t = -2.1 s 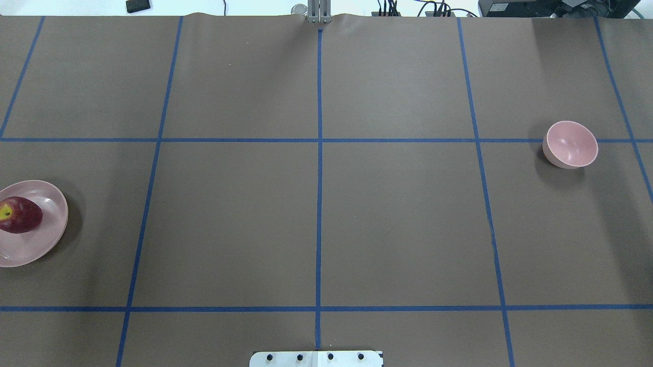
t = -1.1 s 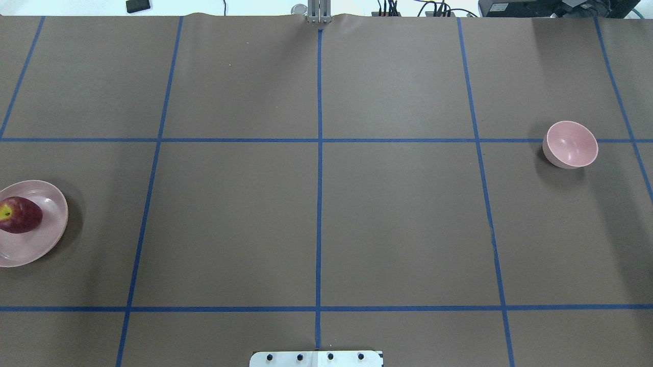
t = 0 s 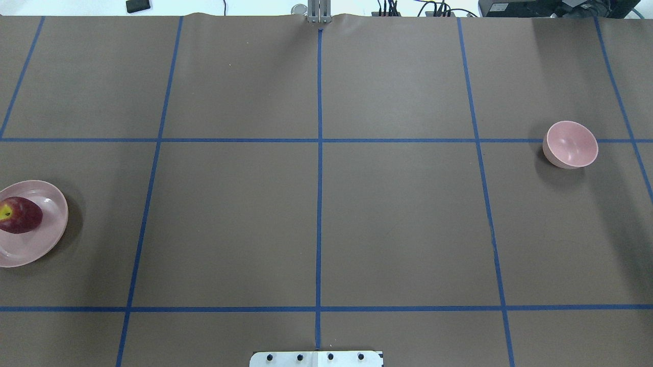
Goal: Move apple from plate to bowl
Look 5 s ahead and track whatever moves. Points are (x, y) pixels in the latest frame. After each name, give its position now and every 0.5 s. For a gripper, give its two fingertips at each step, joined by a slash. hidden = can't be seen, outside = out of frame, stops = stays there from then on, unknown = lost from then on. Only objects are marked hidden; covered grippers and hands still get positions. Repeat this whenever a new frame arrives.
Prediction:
pink bowl: (570, 145) (570, 145) (570, 145) (570, 145) (564, 135) (556, 123) (549, 112) (506, 102) (457, 93) (432, 98) (414, 104)
robot's left gripper: outside outside outside outside outside outside outside outside outside outside/(10, 194) outside/(19, 203)
robot's right gripper: outside (642, 124)/outside (593, 132)/(623, 127) (579, 147)/(609, 143) (582, 152)/(606, 149) (592, 151)/(593, 151) (573, 122)/(575, 122) (530, 101)/(532, 101) (478, 103)/(479, 103) (455, 107)/(457, 108) (438, 113)/(439, 114)

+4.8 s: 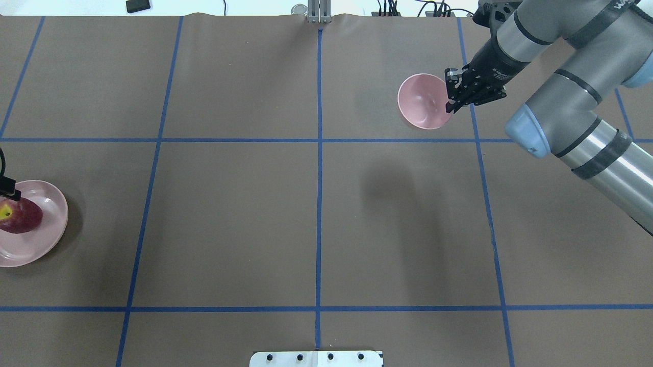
pink bowl: (424, 101) (404, 106) (395, 109) (385, 112) (364, 122) (338, 131) (319, 141) (318, 147) stops
red apple: (17, 215) (17, 215) (17, 215) (16, 215) (20, 206) (27, 198) (33, 192) (46, 181) (101, 173) (195, 166) (281, 149)
robot's left gripper: outside/(15, 198) outside/(24, 208) outside/(30, 214) outside/(33, 217) outside/(35, 209) (9, 197)/(49, 193) (15, 192)/(55, 188) (27, 182)/(68, 177) (66, 170)/(107, 163) (183, 174)/(221, 164) (269, 154)/(303, 142)
robot's right gripper: (447, 111)/(449, 111) (426, 116)/(428, 116) (419, 117)/(421, 118) (413, 119)/(414, 120) (396, 127)/(398, 127) (359, 137)/(361, 138) (344, 143)/(345, 144) (342, 151)/(344, 151) (334, 141)/(358, 141) (357, 96)/(394, 103) (424, 94)/(462, 97)

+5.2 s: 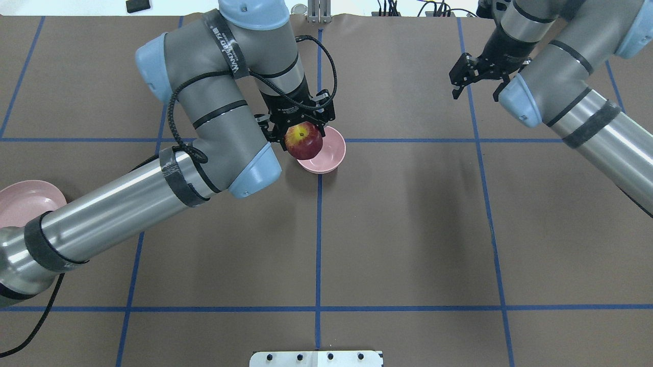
red apple: (303, 140) (318, 144) (321, 148) (321, 151) (317, 151) (322, 151) stops
robot's left gripper: (285, 147)/(318, 135) (303, 149)/(334, 139) (303, 154)/(333, 145) (305, 155)/(334, 144) (286, 141)/(322, 129) (176, 121)/(220, 118) (25, 108)/(76, 108) outside outside outside outside
robot's right gripper: (453, 97)/(490, 99) (494, 98)/(533, 100) (518, 98)/(559, 96) (529, 105)/(570, 103) (566, 106)/(608, 104) (641, 116)/outside outside outside outside outside outside

